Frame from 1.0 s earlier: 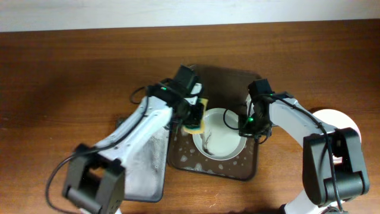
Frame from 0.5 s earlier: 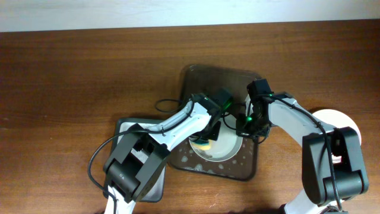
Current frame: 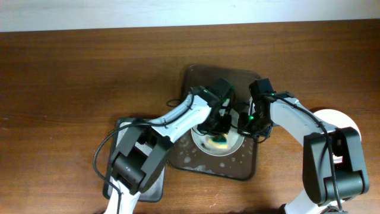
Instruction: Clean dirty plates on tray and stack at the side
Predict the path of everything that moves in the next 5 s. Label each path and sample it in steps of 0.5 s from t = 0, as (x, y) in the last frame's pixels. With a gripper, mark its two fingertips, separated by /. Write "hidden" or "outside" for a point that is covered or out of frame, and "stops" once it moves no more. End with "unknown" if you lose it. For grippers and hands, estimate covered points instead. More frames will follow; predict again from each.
green and yellow sponge: (218, 139) (185, 126) (134, 144) (137, 153) (138, 156) stops
white plate: (218, 131) (215, 130) (222, 134) (225, 126) (227, 122) (227, 122) (228, 121) (230, 120) (286, 127) (330, 133) (333, 134)
robot's left gripper: (222, 133)/(222, 133) (190, 129)/(190, 129) (133, 146)/(133, 146) (122, 150)/(149, 144) stops
robot's right gripper: (242, 134)/(242, 135) (238, 135)/(238, 135) (247, 138)/(248, 138) (257, 120)/(257, 120) (247, 118)/(247, 118) (247, 118)/(247, 118) (247, 118)/(247, 117) (253, 116)/(253, 116) (346, 136)/(346, 137) (318, 114)/(329, 123) (249, 141)/(252, 142)

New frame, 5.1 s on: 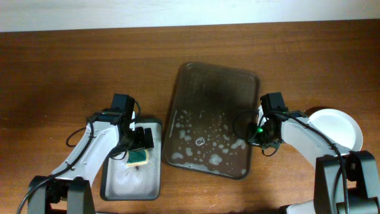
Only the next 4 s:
green and yellow sponge: (137, 156) (137, 156) (137, 156) (137, 156) (137, 156) (135, 148) stops
dark brown tray: (211, 120) (218, 118) stops
robot's left gripper: (122, 150)/(149, 144) (122, 150)/(149, 144) (122, 150)/(149, 144) (122, 150)/(149, 144) (122, 150)/(149, 144) (108, 138)/(141, 134) (99, 130)/(134, 134) (110, 134)/(142, 138) (110, 134)/(142, 138)
robot's right gripper: (250, 141)/(251, 141) (261, 129)/(261, 129) (255, 115)/(283, 111) (270, 142)/(305, 134) (252, 135)/(282, 126) stops

